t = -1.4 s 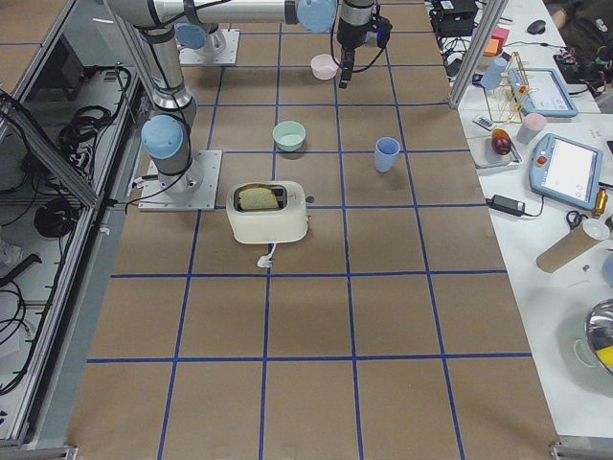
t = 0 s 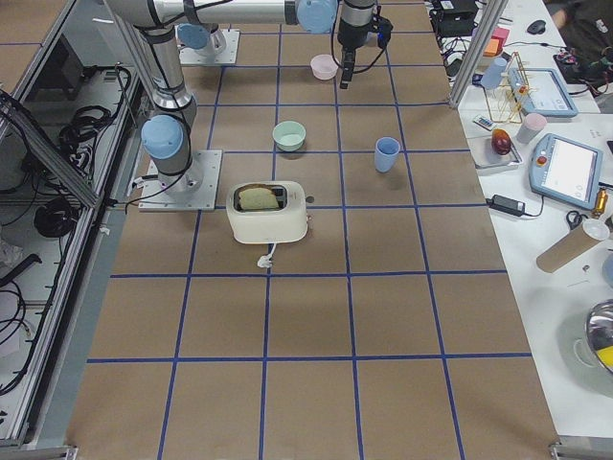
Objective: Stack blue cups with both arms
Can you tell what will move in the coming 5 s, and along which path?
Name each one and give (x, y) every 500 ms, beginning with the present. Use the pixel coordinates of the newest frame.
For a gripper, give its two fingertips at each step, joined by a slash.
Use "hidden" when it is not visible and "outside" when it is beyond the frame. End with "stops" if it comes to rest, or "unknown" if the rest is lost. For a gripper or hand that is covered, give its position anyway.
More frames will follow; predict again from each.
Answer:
blue cup: (386, 154) (386, 154) (386, 154) (386, 155) (385, 155) (385, 155) (383, 156) (381, 156) (378, 136) (364, 88) (357, 70)
blue cup: hidden hidden hidden hidden hidden (374, 50) (369, 63) (363, 79) (363, 79) (359, 94) (359, 94)
right gripper: (343, 88)/(346, 81) (359, 106)/(362, 100) (375, 124)/(378, 118) (380, 139)/(383, 132) (380, 154)/(384, 146) (381, 168)/(385, 159) (382, 166)/(385, 159) (382, 161)/(385, 157) (379, 139)/(382, 135) (365, 89)/(367, 86) (355, 71)/(358, 67)
left gripper: outside outside outside outside outside (374, 51)/(375, 45) (368, 64)/(369, 58) (361, 78)/(362, 74) (362, 74)/(363, 69) outside outside

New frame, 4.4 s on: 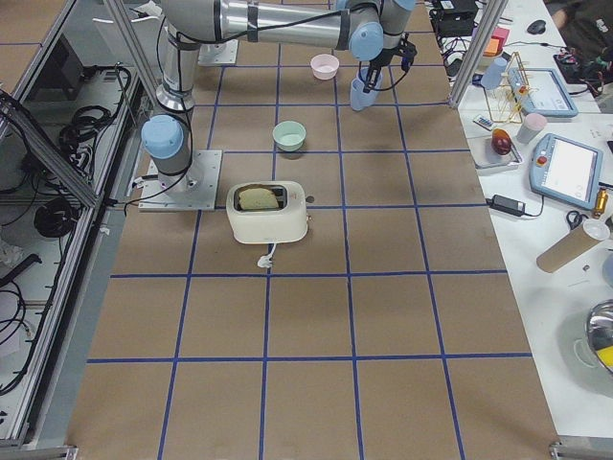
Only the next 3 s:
blue cup: (365, 91) (358, 72) (356, 67) (357, 73) (359, 83) stops
right gripper: (366, 92)/(369, 88) (356, 74)/(359, 70) (353, 69)/(356, 65) (354, 73)/(357, 69) (356, 79)/(359, 74) (358, 83)/(361, 78) (361, 87)/(364, 80)

